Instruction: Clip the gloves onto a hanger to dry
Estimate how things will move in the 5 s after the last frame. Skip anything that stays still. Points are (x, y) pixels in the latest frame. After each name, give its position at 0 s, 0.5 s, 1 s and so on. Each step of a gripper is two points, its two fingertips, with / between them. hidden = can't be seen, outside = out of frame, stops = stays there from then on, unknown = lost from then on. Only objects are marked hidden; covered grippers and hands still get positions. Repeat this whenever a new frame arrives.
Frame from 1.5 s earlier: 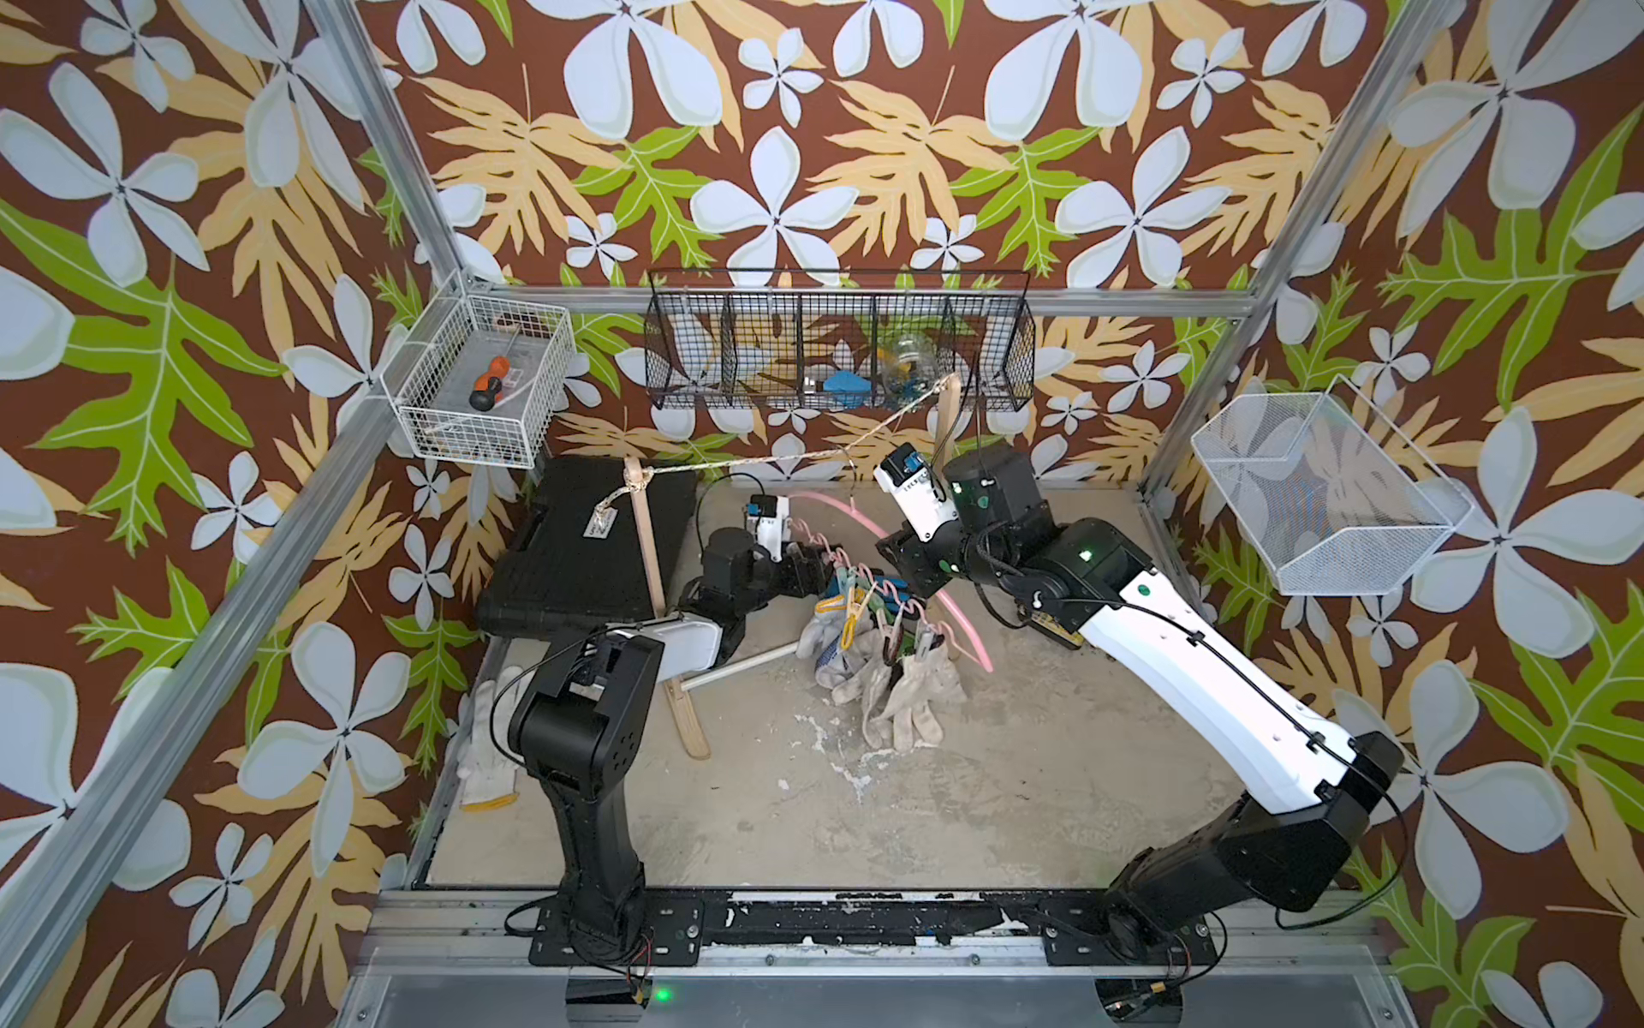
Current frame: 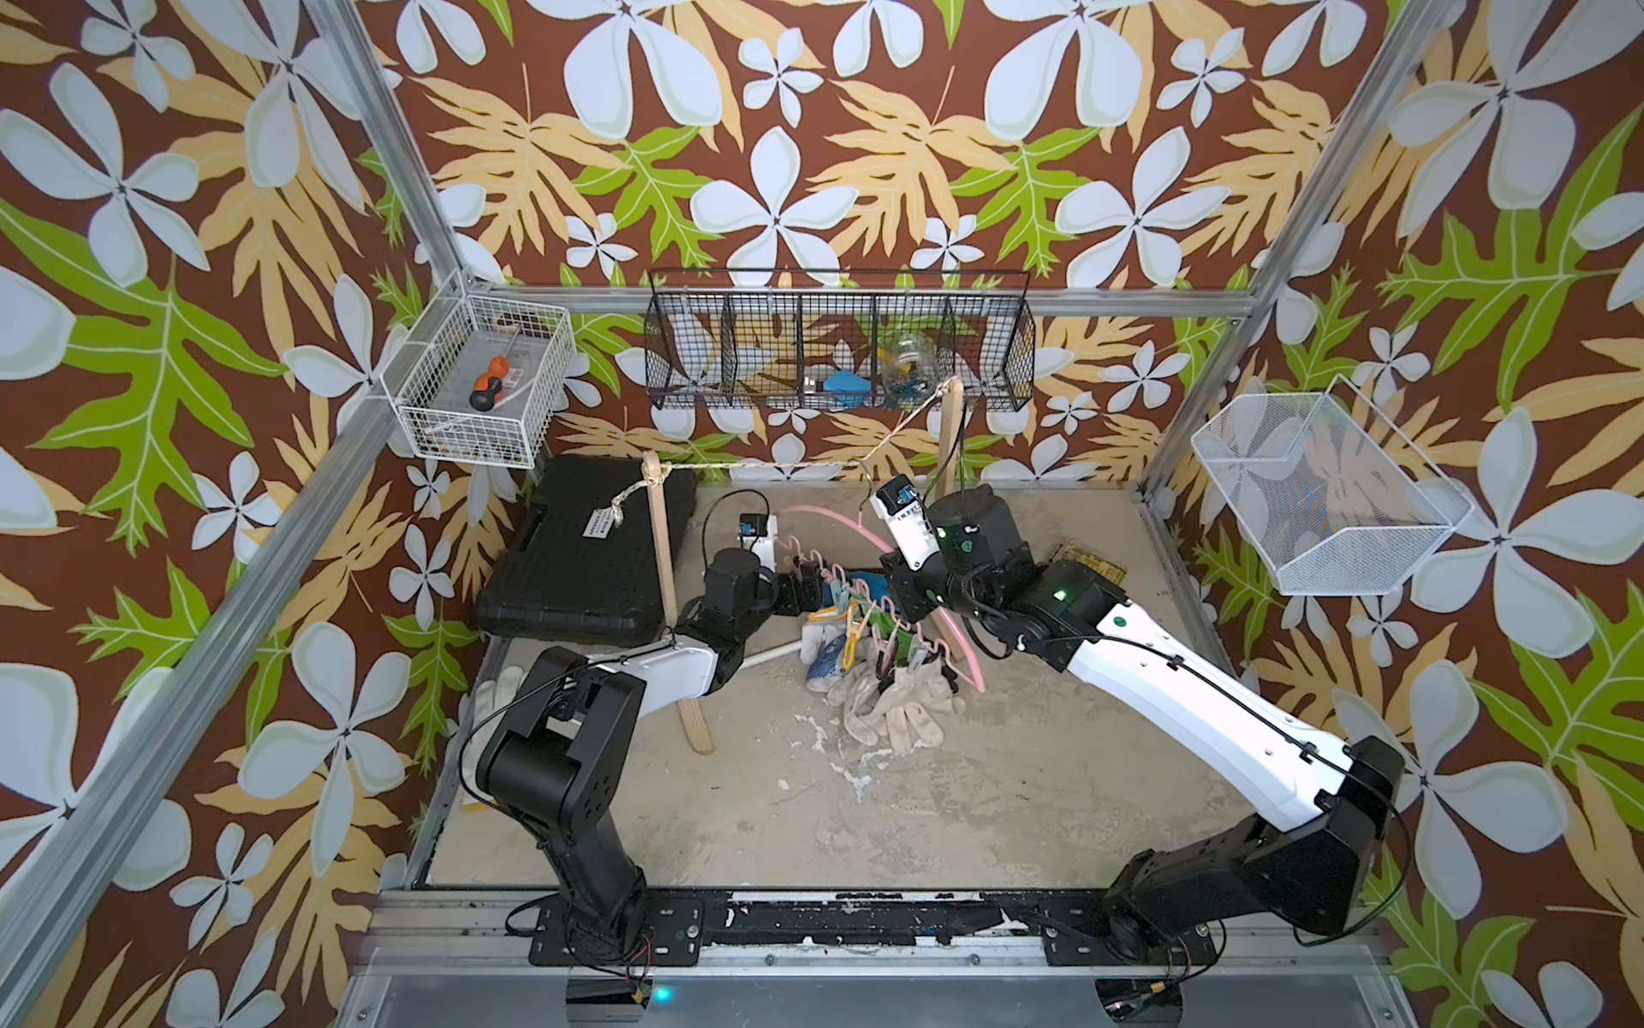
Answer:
blue and black glove: (860, 594) (866, 595) (872, 596) (873, 596) (866, 597) (856, 603) (845, 610) (845, 614) (844, 617) stops
robot's left gripper: (773, 566)/(825, 569) (772, 573)/(818, 580) (768, 561)/(816, 579) (774, 567)/(821, 586) (780, 564)/(829, 581) (755, 578)/(814, 583) (747, 572)/(806, 580) (757, 565)/(815, 580) (763, 592)/(815, 607) (760, 588)/(813, 600) (760, 600)/(808, 612)

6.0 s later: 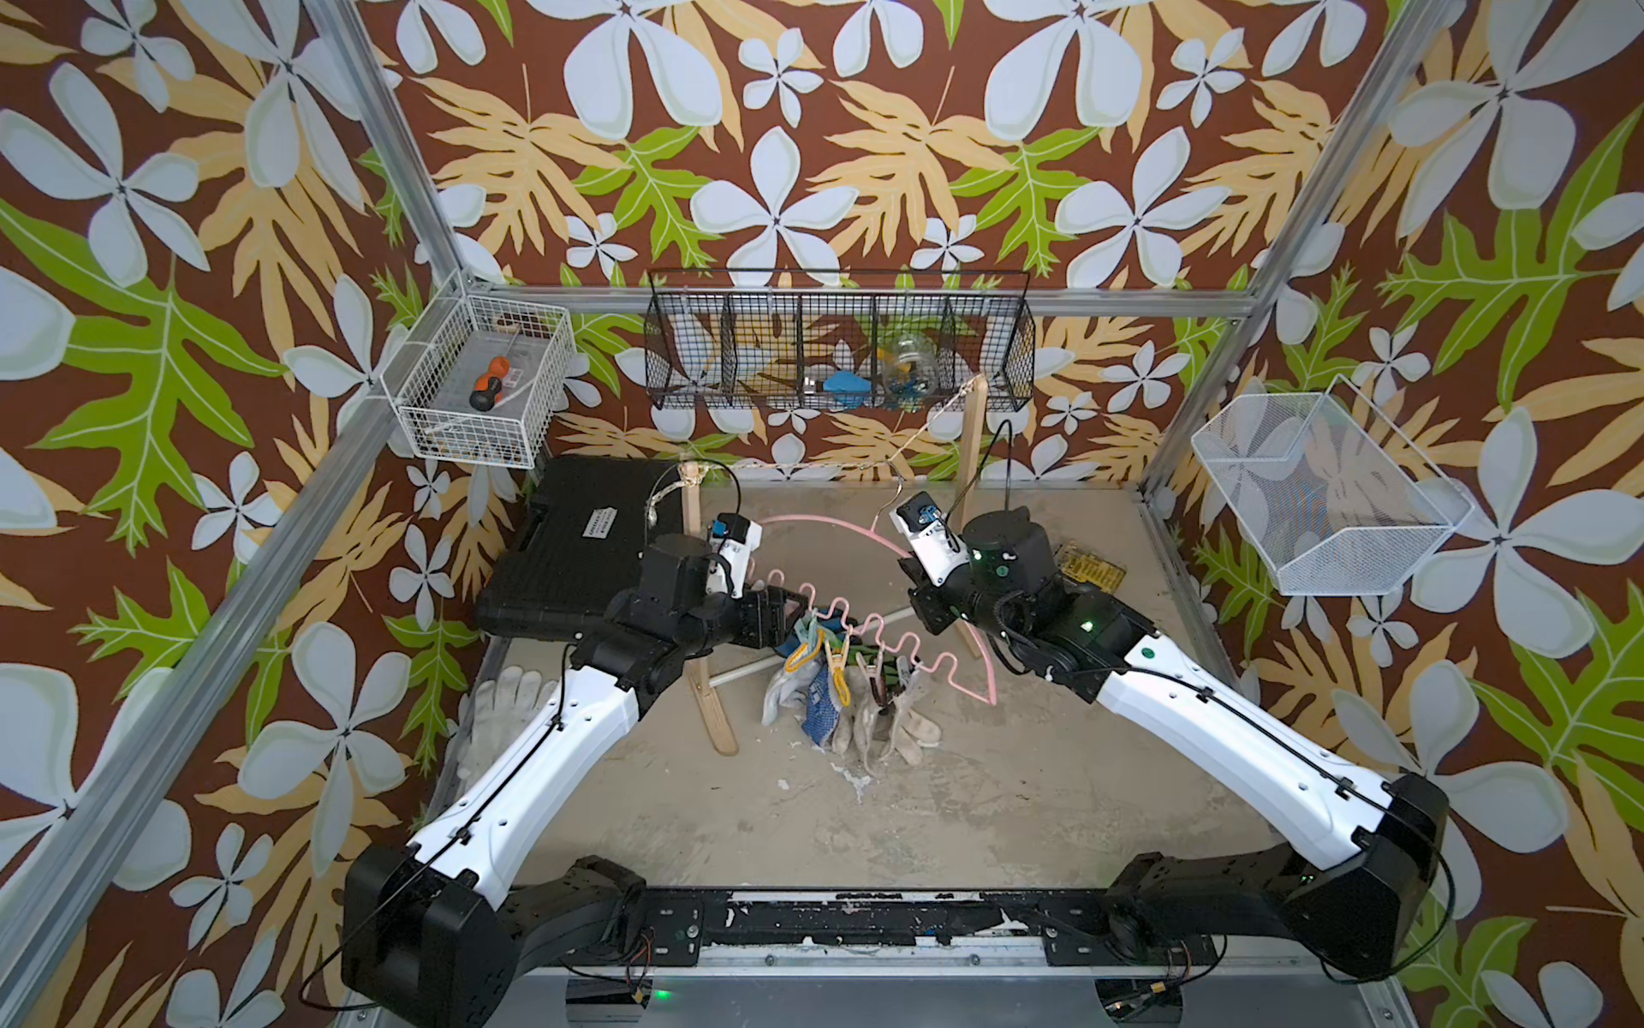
pink clip hanger: (873, 604) (872, 601) (870, 599) (868, 596) (870, 596) (871, 596) (877, 593) (897, 591) (917, 589) stops
wooden drying rack with string: (832, 568) (839, 567) (846, 566) (853, 565) (854, 565) (856, 565) (861, 564) (875, 560) (889, 555) stops
white glove with blue palm: (807, 689) (810, 687) (813, 685) (817, 684) (820, 686) (823, 688) (828, 684) (846, 684) (863, 684) stops
dirty beige work glove: (899, 717) (900, 715) (901, 714) (902, 712) (903, 712) (905, 711) (909, 709) (918, 707) (927, 704) stops
robot's left gripper: (771, 602)/(811, 608) (769, 598)/(813, 605) (777, 598)/(824, 604) (779, 588)/(832, 594) (793, 591)/(848, 595) (787, 589)/(847, 593) (788, 588)/(850, 591) (783, 572)/(846, 574) (808, 581)/(868, 585) stops
robot's right gripper: (902, 563)/(908, 558) (900, 564)/(906, 559) (905, 562)/(911, 557) (916, 554)/(923, 549) (921, 558)/(927, 553) (917, 558)/(924, 553) (918, 558)/(925, 553) (928, 546)/(935, 541) (959, 564)/(965, 559) (947, 572)/(952, 568) (942, 576)/(948, 573)

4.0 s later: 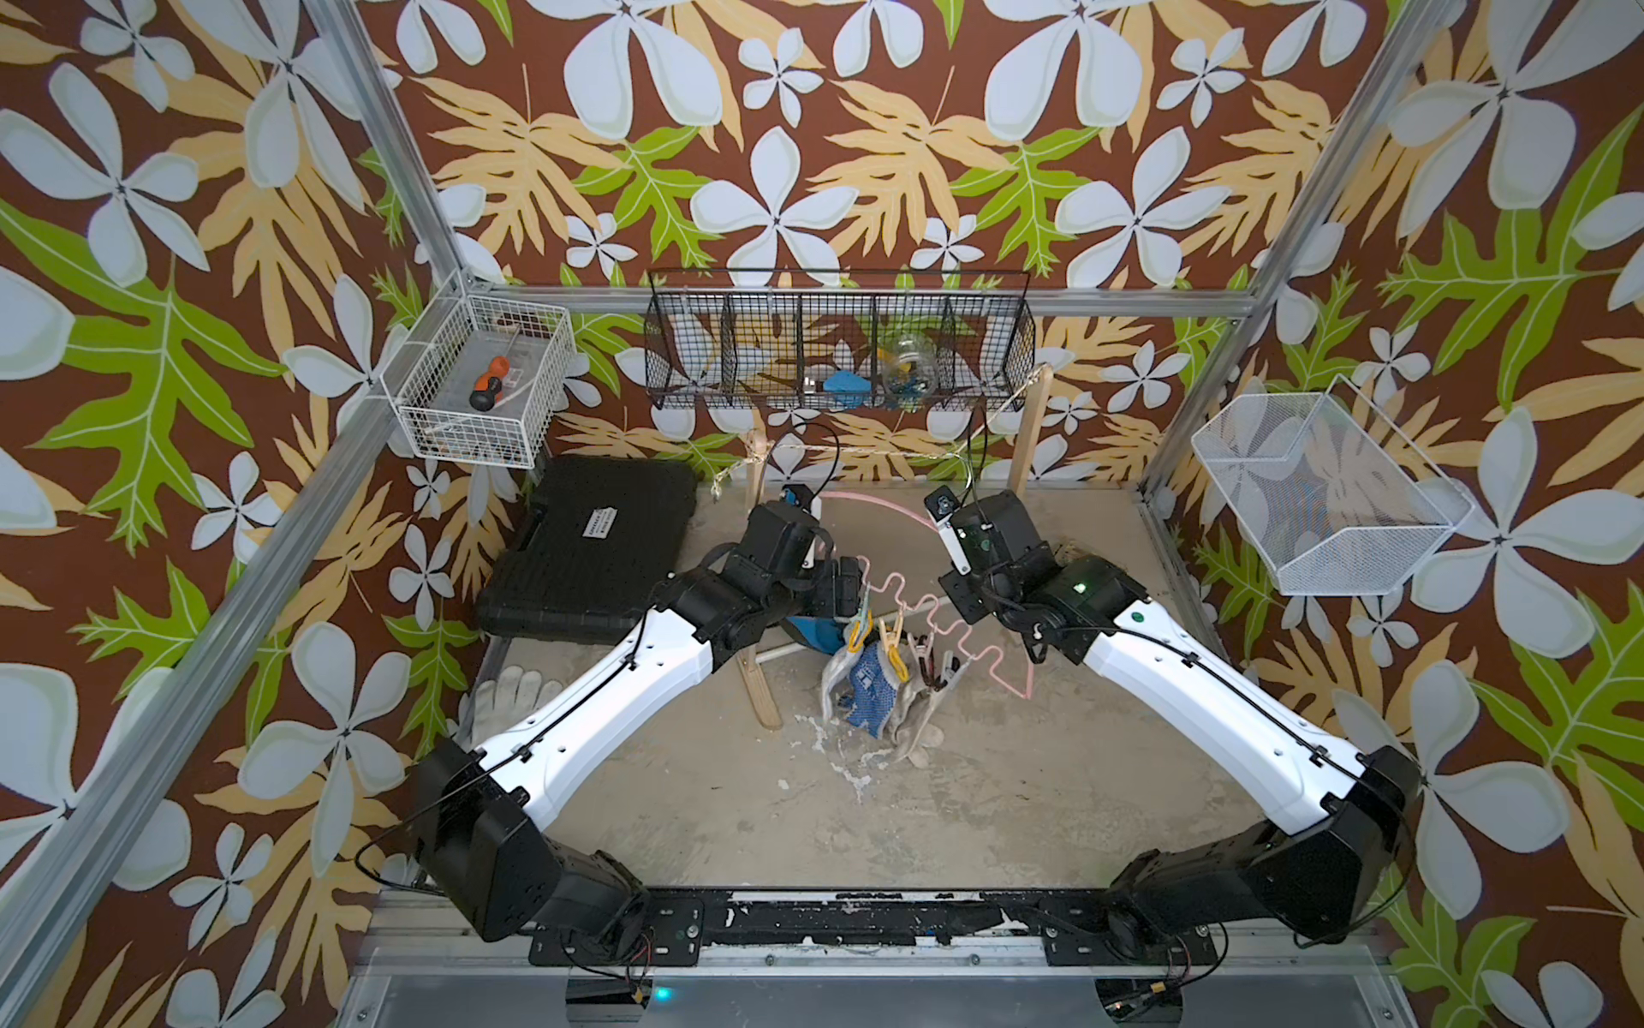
pink clip hanger: (917, 589) (921, 592) (926, 595) (930, 599) (981, 607) (974, 601) (953, 612) (946, 599) stops
white glove with blue palm: (863, 684) (867, 687) (872, 690) (876, 694) (902, 704) (909, 702) (891, 696) stops
dirty beige work glove: (927, 704) (931, 707) (934, 709) (938, 712) (1002, 730) (1017, 727) (986, 750) (977, 743) stops
robot's left gripper: (808, 581)/(868, 585) (825, 579)/(883, 581) (819, 578)/(880, 583) (817, 584)/(880, 589) (852, 607)/(907, 615) (856, 593)/(908, 600) (863, 589)/(919, 596) (845, 597)/(903, 604) (798, 638)/(856, 662) (625, 637)/(692, 618) (589, 637)/(647, 610)
robot's right gripper: (959, 564)/(965, 559) (947, 572)/(952, 568) (942, 576)/(948, 573) (930, 573)/(946, 564) (897, 540)/(931, 521) (911, 549)/(950, 527) (922, 547)/(933, 541) (914, 560)/(952, 540) (982, 570)/(1043, 540) (1063, 592)/(1137, 594) (1096, 616)/(1166, 637)

